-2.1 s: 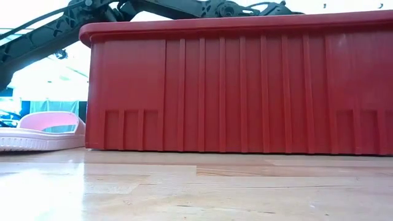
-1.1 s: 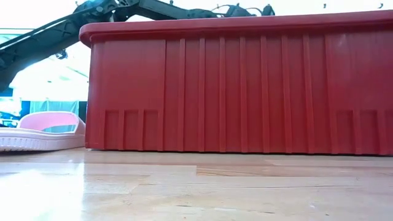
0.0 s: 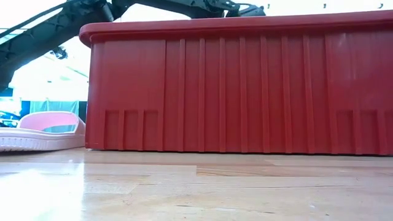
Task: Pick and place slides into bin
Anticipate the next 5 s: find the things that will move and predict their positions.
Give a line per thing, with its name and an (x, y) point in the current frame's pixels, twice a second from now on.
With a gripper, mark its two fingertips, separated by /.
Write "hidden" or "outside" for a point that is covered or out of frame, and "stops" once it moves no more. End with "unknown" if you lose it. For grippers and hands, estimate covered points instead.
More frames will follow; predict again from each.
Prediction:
pink slide sandal: (38, 133) (38, 133) (38, 133) (38, 133) (38, 133) (38, 133) (39, 133) (40, 133) (41, 134) (42, 134) (39, 123)
red plastic bin: (244, 86) (244, 86) (244, 86) (244, 86) (244, 86) (245, 86) (249, 86) (253, 86) (257, 87) (261, 87) (264, 86)
left gripper: (232, 83)/(226, 83) outside outside outside outside outside outside (29, 121)/(18, 117) (38, 124)/(29, 120) (51, 130)/(47, 125) (51, 116)/(49, 112)

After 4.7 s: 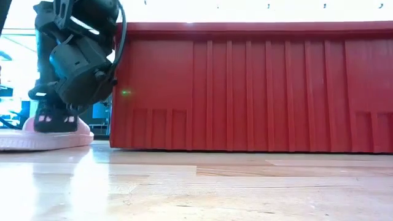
pink slide sandal: (42, 134) (37, 115) (34, 67) hidden hidden (210, 15) hidden hidden hidden hidden hidden
red plastic bin: (262, 87) (266, 85) (269, 84) stops
left gripper: (56, 133)/(54, 127) (48, 105)/(45, 101) (36, 54)/(32, 52) outside outside (212, 23)/(207, 22) (226, 69)/(221, 69) (229, 87)/(224, 87) (227, 96)/(221, 96) (221, 84)/(214, 84) (221, 79)/(214, 79)

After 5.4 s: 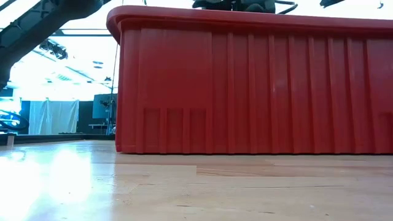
left gripper: (222, 74)/(215, 74) (217, 48)/(210, 48) outside outside outside (118, 6)/(114, 18) (109, 7)/(107, 19) (101, 9)/(99, 20) (94, 13)/(94, 23) (96, 21)/(96, 32) (97, 29)/(99, 41)
right gripper: (320, 4)/(324, 7) (314, 4)/(319, 7) outside outside outside (359, 22)/(365, 25) (352, 21)/(358, 24) (345, 21)/(351, 24) (339, 20)/(346, 24) stops

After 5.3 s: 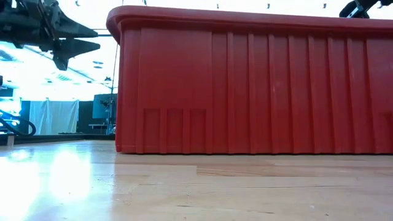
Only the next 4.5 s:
right gripper: (338, 20)/(345, 23) (336, 17)/(342, 22) (331, 9)/(336, 13) (328, 4)/(332, 6) stops

